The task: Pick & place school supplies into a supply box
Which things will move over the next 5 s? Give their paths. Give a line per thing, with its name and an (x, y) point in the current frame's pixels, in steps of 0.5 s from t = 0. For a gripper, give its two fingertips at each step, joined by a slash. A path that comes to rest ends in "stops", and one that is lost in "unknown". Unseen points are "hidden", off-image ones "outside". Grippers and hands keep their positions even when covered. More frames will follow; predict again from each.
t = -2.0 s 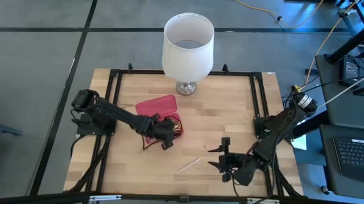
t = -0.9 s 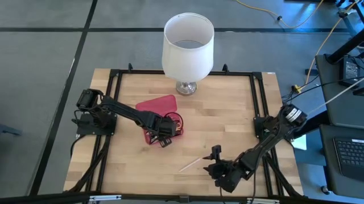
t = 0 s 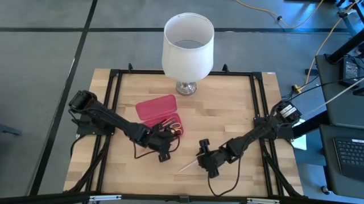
robot's left gripper: (171, 142)/(171, 144) (171, 146)/(172, 149) (171, 146)/(172, 149) (172, 147)/(172, 149) (172, 147)/(172, 149) (172, 149)/(172, 151) (172, 149)/(172, 151) (171, 151)/(172, 153) (176, 157)/(176, 159) (180, 166)/(180, 168) (184, 165)/(184, 169)
robot's right gripper: (199, 164)/(196, 156) (199, 164)/(196, 156) (198, 165)/(196, 156) (198, 165)/(196, 159) (198, 163)/(197, 160) stops

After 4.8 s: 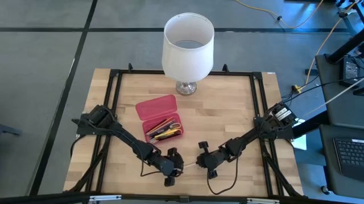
pale pink pen: (189, 165) (189, 165) (189, 165) (189, 165) (189, 165) (189, 165) (189, 164) (191, 163) (193, 162) (191, 158) (180, 147)
robot's left gripper: (183, 170)/(183, 173) (184, 166)/(184, 169) (184, 163)/(185, 170) (186, 160)/(187, 169) (182, 161)/(184, 171) (182, 161)/(184, 171) (182, 162)/(184, 168) (182, 165)/(183, 166) (183, 165)/(183, 166) (183, 161)/(183, 162) (167, 142)/(168, 143)
robot's right gripper: (198, 163)/(197, 162) (198, 163)/(197, 162) (198, 163)/(197, 162) (197, 162)/(197, 162) (197, 162)/(197, 162) (197, 162)/(197, 162) (197, 162)/(197, 162) (197, 162)/(197, 161) (203, 163)/(203, 163) (207, 163)/(206, 162) (206, 162)/(206, 162)

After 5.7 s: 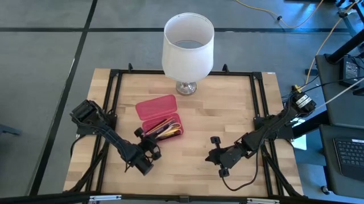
robot's left gripper: (158, 136)/(159, 137) (157, 136)/(158, 138) (158, 137)/(160, 141) (164, 146)/(166, 151) (164, 148)/(166, 155) (159, 147)/(162, 155) (163, 137)/(167, 144) (158, 138)/(162, 144) (158, 138)/(162, 145) (159, 141)/(162, 145) (160, 143)/(160, 144)

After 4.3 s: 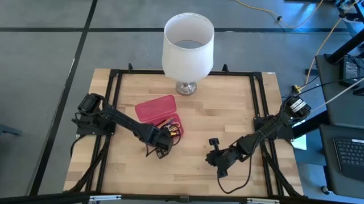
pink plastic supply box: (159, 120) (159, 120) (167, 128) (169, 136) (169, 143) (169, 147) (169, 150) (170, 150) (171, 151) stops
pale pink pen: (162, 129) (162, 129) (168, 138) (171, 144) (170, 149) (170, 152) stops
yellow utility knife: (167, 135) (167, 135) (173, 144) (174, 152) (173, 158) (172, 162) (172, 162) (173, 162) (174, 161) stops
yellow-handled scissors: (171, 130) (171, 130) (177, 140) (179, 148) (178, 155) (177, 159) stops
orange pencil: (161, 125) (161, 125) (168, 134) (171, 141) (171, 146) (171, 149) stops
black marker: (162, 131) (162, 131) (168, 139) (170, 146) (169, 151) (169, 155) stops
robot's left gripper: (159, 139)/(162, 146) (160, 142)/(161, 144) (163, 149)/(163, 149) (165, 162)/(165, 162) (164, 166)/(164, 166) (162, 169)/(162, 169) (162, 169)/(162, 169) (165, 167)/(164, 169) (167, 162)/(167, 168) (169, 162)/(169, 168) (169, 166)/(169, 173)
robot's right gripper: (206, 160)/(206, 160) (206, 160)/(206, 160) (206, 160)/(206, 160) (203, 151)/(203, 151) (200, 134)/(200, 134) (190, 127)/(190, 127) (187, 133)/(187, 133) (188, 135)/(188, 134) (188, 140)/(188, 139) (189, 143)/(189, 142) (189, 143)/(189, 142)

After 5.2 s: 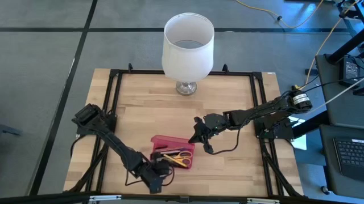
robot's left gripper: (166, 171)/(166, 178) (161, 175)/(162, 181) (157, 171)/(158, 177) (159, 167)/(161, 173) (162, 165)/(163, 170) (162, 165)/(164, 170) (162, 165)/(163, 171) (161, 174)/(162, 180) (168, 162)/(169, 168) (168, 155)/(169, 161) (166, 159)/(168, 165)
robot's right gripper: (189, 143)/(189, 142) (189, 143)/(189, 143) (189, 143)/(189, 143) (189, 143)/(189, 143) (190, 148)/(190, 148) (187, 154)/(187, 153) (186, 157)/(186, 157) stops

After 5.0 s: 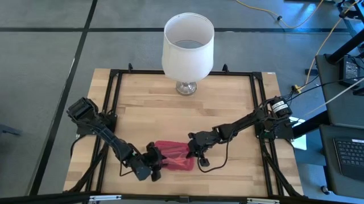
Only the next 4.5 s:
robot's left gripper: (166, 159)/(168, 165) (166, 161)/(167, 167) (165, 163)/(166, 168) (165, 163)/(166, 168) (166, 155)/(166, 161) (172, 149)/(172, 155) (162, 132)/(161, 138) (156, 115)/(155, 121) (153, 105)/(152, 110) (146, 99)/(146, 103)
robot's right gripper: (188, 157)/(188, 156) (189, 156)/(188, 156) (189, 156)/(188, 156) (189, 158)/(189, 157) (191, 160)/(191, 160) (210, 164)/(210, 164) (222, 150)/(222, 150) (226, 137)/(226, 137) (231, 130)/(231, 129) (233, 130)/(233, 130)

